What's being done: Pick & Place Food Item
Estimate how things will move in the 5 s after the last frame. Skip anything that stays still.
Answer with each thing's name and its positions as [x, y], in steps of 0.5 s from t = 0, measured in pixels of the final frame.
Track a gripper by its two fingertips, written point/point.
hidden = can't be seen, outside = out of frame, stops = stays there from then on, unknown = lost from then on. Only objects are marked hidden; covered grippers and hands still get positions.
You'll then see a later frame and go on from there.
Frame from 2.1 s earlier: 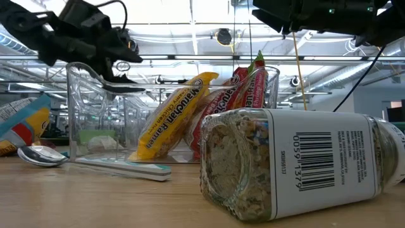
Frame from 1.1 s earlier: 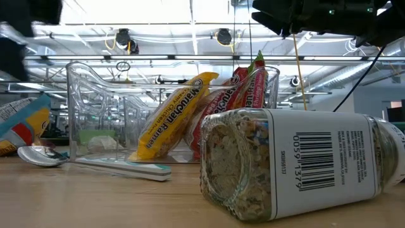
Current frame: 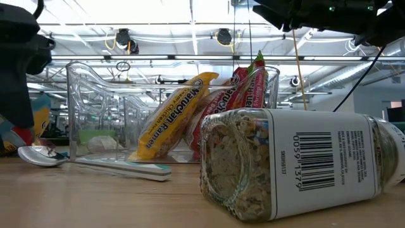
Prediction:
metal spoon with teal and white handle: [94, 164] [94, 164] [93, 164] [82, 167] [76, 125] hidden hidden hidden hidden hidden hidden
robot's left gripper: [6, 150]/[36, 123] [25, 161]/[55, 138] [44, 158]/[60, 147] [33, 161]/[38, 157] [4, 96]/[4, 96] outside outside outside outside outside outside
robot's right gripper: outside/[254, 8] outside/[254, 8] outside/[254, 8] outside/[254, 8] outside/[254, 8] outside/[253, 1] outside outside outside outside outside

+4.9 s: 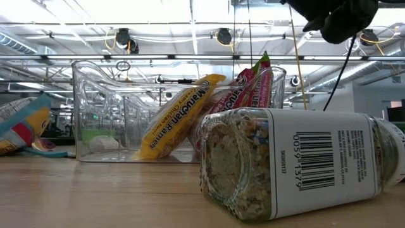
metal spoon with teal and white handle: hidden hidden hidden hidden [212, 3] [227, 8] [227, 32] [222, 47] [217, 48] [215, 46] [213, 43]
robot's left gripper: outside outside outside outside outside outside [165, 14]/[166, 11] [194, 32]/[196, 25] [212, 30]/[211, 21] [214, 23]/[214, 11] [213, 24]/[214, 19]
robot's right gripper: outside outside outside outside outside outside [225, 35]/[225, 35] [220, 60]/[220, 60] [215, 62]/[214, 63] [211, 57]/[211, 58] [209, 52]/[209, 52]

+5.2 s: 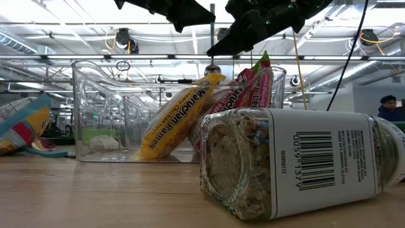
metal spoon with teal and white handle: [213, 42] [217, 43] [228, 39] [231, 27] [232, 37] [232, 36] [233, 36] [233, 37] [221, 39] [191, 51] [178, 65]
robot's left gripper: [214, 21]/[214, 20] [211, 26]/[212, 26] [206, 37]/[207, 37] [205, 41]/[205, 40] [211, 20]/[212, 14] [216, 20]/[218, 12] [221, 20]/[223, 14] [221, 21]/[222, 20] [213, 29]/[214, 29] [180, 41]/[180, 41] [172, 51]/[172, 50]
robot's right gripper: [209, 51]/[209, 52] [212, 51]/[212, 51] [227, 45]/[227, 45] [229, 33]/[229, 33] [231, 43]/[231, 43] [231, 42]/[231, 42] [232, 42]/[232, 42] [232, 42]/[232, 42] [230, 40]/[230, 41] [227, 27]/[226, 30] [221, 27]/[222, 30]

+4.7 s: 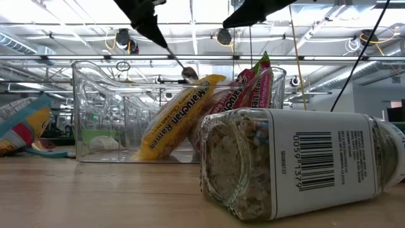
metal spoon with teal and white handle: [175, 58] [180, 69] [187, 82] [198, 68] [200, 60] [202, 55] [202, 55] [199, 51] [202, 60] [202, 56] hidden
robot's left gripper: [168, 47]/[168, 47] [175, 57]/[175, 57] [181, 78]/[181, 77] [186, 64]/[187, 63] [191, 52]/[191, 51] [191, 52]/[191, 51] [191, 49]/[194, 44] [199, 53]/[200, 48] [201, 59]/[202, 54] [200, 59]/[200, 57] [199, 60]/[199, 60]
robot's right gripper: [225, 23]/[224, 26] [221, 35]/[223, 37] [223, 40]/[225, 43] [228, 53]/[231, 55] [226, 59]/[229, 61] [228, 60]/[228, 60] [229, 63]/[229, 63] [226, 57]/[226, 57] stops

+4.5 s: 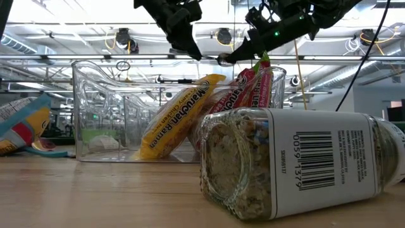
robot's left gripper: [200, 59]/[200, 57] [199, 60]/[199, 60] [193, 70]/[193, 70] [185, 90]/[185, 90] [193, 96]/[193, 96] [194, 113]/[195, 112] [192, 121]/[193, 121] [192, 128]/[193, 128] [190, 135]/[191, 135] [190, 136]/[190, 136] [192, 124]/[195, 123]
robot's right gripper: [227, 59]/[227, 59] [227, 59]/[227, 59] [234, 46]/[236, 48] [243, 53]/[247, 56] [247, 54]/[250, 58] stops

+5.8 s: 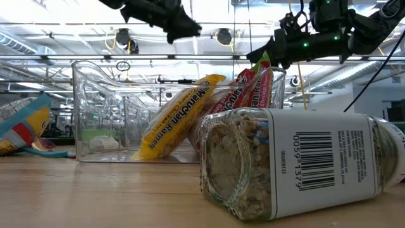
robot's left gripper: [199, 38]/[200, 33] [205, 16]/[204, 7] [208, 4]/outside [208, 15]/[207, 7] [184, 11]/[183, 4] [152, 31]/[151, 25] [151, 47]/[150, 39] [157, 64]/[157, 56] [164, 67]/[164, 61] stops

